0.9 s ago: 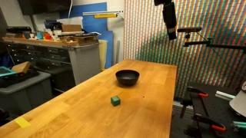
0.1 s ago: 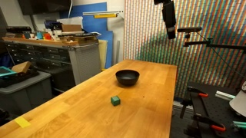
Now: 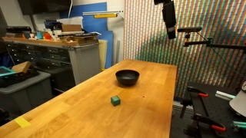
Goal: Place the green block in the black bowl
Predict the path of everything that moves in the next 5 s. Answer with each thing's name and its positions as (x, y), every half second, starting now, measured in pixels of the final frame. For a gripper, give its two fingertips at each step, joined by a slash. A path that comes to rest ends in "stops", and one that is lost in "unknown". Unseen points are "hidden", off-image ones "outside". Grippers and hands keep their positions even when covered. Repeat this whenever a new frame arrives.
green block: (115, 101) (115, 101) (115, 101) (115, 101) (115, 101) (115, 101) (115, 101) (115, 101) (115, 100) (114, 99) (113, 94)
gripper: (170, 34)/(171, 39) (170, 37)/(168, 43) (158, 49)/(151, 57) (140, 60)/(129, 68) (129, 72)/(115, 79) (125, 82)/(110, 90) (122, 90)/(107, 97) (122, 94)/(107, 101) (121, 97)/(109, 103) (118, 100)/(111, 103) (117, 94)/(111, 96)

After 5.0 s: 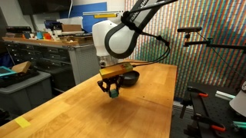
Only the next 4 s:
green block: (113, 94) (117, 78) (122, 68) (129, 69) (131, 74) (130, 76) (128, 77) hidden hidden
gripper: (117, 94)/(111, 96) (118, 77)/(111, 78) (125, 68)/(119, 69) (132, 69)/(127, 70) (135, 74)/(129, 75) (133, 77)/(127, 78) (132, 77)/(125, 79) (133, 72)/(121, 73) (134, 63)/(122, 66)

